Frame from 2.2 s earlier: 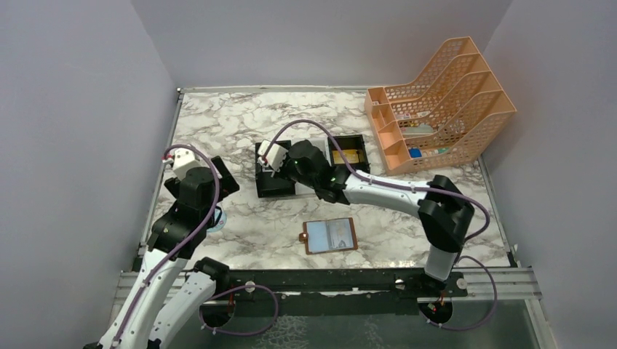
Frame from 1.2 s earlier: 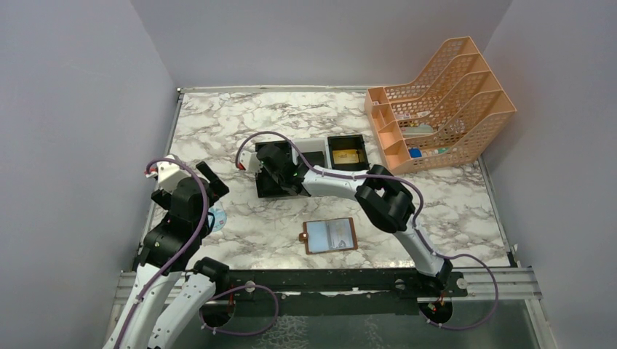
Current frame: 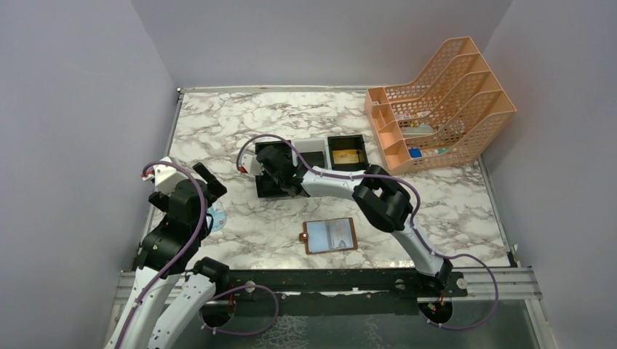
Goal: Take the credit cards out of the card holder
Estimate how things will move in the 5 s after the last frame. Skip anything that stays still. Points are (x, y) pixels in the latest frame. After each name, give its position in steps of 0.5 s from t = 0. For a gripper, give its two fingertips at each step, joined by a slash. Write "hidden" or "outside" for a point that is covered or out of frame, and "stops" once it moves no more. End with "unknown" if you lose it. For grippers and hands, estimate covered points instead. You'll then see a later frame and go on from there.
robot's left gripper: (186, 194)/(213, 176) (187, 194)/(214, 176) (228, 185)/(254, 177) (304, 212)/(323, 214) (321, 226)/(341, 227) (320, 233)/(340, 232) (329, 234)/(333, 234) (332, 234)/(335, 234) (333, 233)/(333, 233) stops
robot's right gripper: (275, 166)/(278, 156) (283, 156)/(301, 141) (324, 195)/(345, 189) (343, 220)/(359, 217) (344, 226)/(352, 226) (345, 230)/(350, 230) (346, 232)/(349, 232) (345, 232)/(348, 232) (345, 232)/(348, 232) (340, 228)/(343, 227) (341, 229)/(344, 229)

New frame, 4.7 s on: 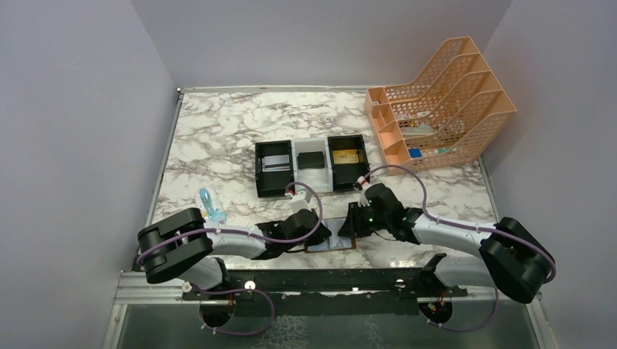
silver credit card: (338, 233) (335, 234) (332, 234) (329, 234) (327, 235) (325, 235) (323, 235) (322, 235) (320, 236) (317, 234) (312, 231)
robot's left gripper: (331, 233)/(331, 233) (327, 234)/(327, 234) (326, 233)/(326, 233) (326, 233)/(326, 233) (324, 235)/(324, 235) (319, 235)/(319, 235) (316, 235)/(316, 235) (317, 234)/(317, 234) (321, 236)/(322, 236) (320, 235)/(320, 235) (309, 230)/(309, 230)

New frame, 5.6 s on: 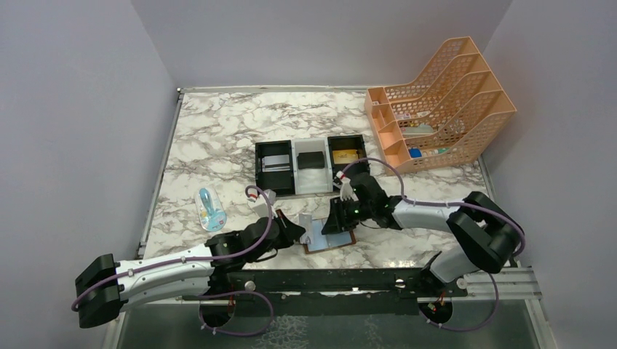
silver credit card: (306, 228) (311, 218) (314, 212) (315, 210) (317, 210) (319, 210) (320, 210) (325, 199) (321, 184) (296, 172) (270, 163)
robot's left gripper: (305, 230)/(305, 230) (310, 224)/(310, 224) (313, 212)/(313, 212) (311, 211)/(311, 211) (314, 211)/(314, 211) (316, 211)/(316, 211) (316, 211)/(316, 211) (299, 204)/(314, 202) (251, 182)/(282, 179) (210, 190)/(238, 181) (198, 185)/(226, 172)
robot's right gripper: (323, 232)/(327, 231) (333, 205)/(344, 202) (339, 214)/(347, 211) (336, 216)/(338, 213) (328, 218)/(328, 216) (323, 212)/(323, 212) (322, 211)/(322, 211) (327, 200)/(327, 200) (327, 183)/(327, 183) (301, 171)/(301, 171) (278, 163)/(278, 163)

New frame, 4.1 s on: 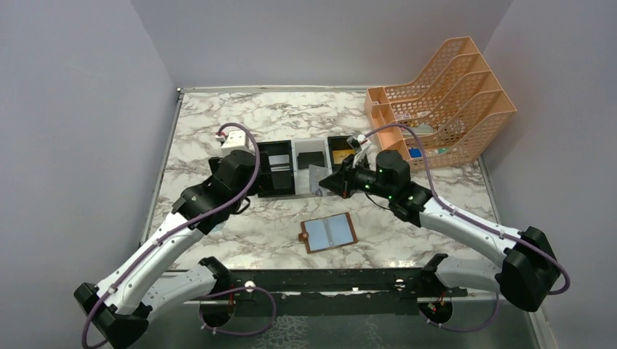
silver credit card: (319, 180) (290, 170) (270, 163) hidden hidden hidden hidden hidden hidden hidden hidden
robot's left gripper: (238, 178)/(269, 174) (208, 189)/(236, 178) (197, 186)/(225, 172) (193, 186)/(220, 172) stops
robot's right gripper: (320, 182)/(320, 182) (295, 169)/(295, 169) (277, 161)/(277, 161) (276, 157)/(276, 157) (274, 159)/(274, 158) (274, 162)/(275, 158) (275, 161)/(277, 155) (272, 168)/(276, 158) (274, 170)/(274, 170) (269, 172)/(269, 172) (269, 169)/(269, 169)

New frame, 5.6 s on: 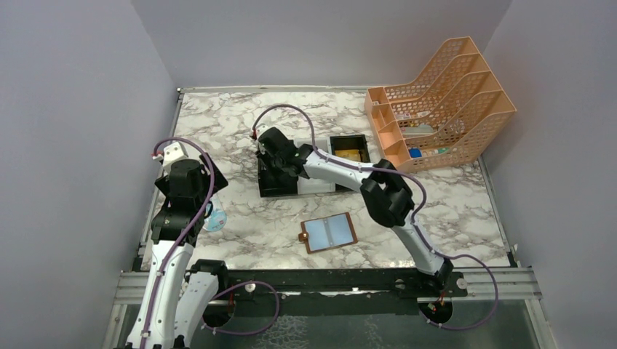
robot's left gripper: (189, 188)/(217, 172) (197, 185)/(225, 172) (250, 187)/(271, 183) (292, 220)/(310, 222) (306, 236)/(324, 237) (310, 238)/(322, 238) (312, 239)/(321, 238) (310, 239)/(324, 238) (311, 241)/(330, 241) (304, 241)/(322, 241) (307, 239)/(320, 240)
robot's right gripper: (267, 170)/(271, 167) (309, 183)/(318, 178) (341, 209)/(355, 205) (340, 216)/(350, 214) (343, 226)/(350, 225) (344, 231)/(349, 230) (339, 233)/(341, 233) (345, 231)/(346, 231) stops

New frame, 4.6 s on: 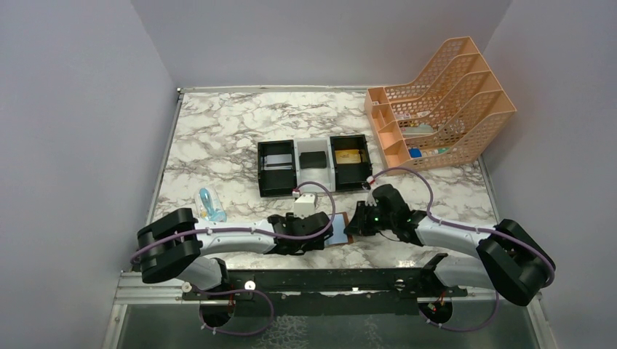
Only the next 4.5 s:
robot's left gripper: (305, 240)/(322, 241) (309, 239)/(321, 239) (316, 237)/(325, 237) (306, 238)/(319, 238) (299, 233)/(316, 234) (277, 208)/(302, 206) (247, 158)/(276, 153) (195, 141)/(225, 127) (176, 134)/(209, 120) (177, 134)/(210, 120)
robot's right gripper: (345, 231)/(346, 231) (344, 231)/(345, 231) (343, 230)/(344, 230) (350, 227)/(353, 227) (345, 227)/(349, 227) (347, 210)/(358, 209) (362, 158)/(383, 154) (387, 108)/(414, 108) (383, 103)/(414, 97) (382, 118)/(411, 112)

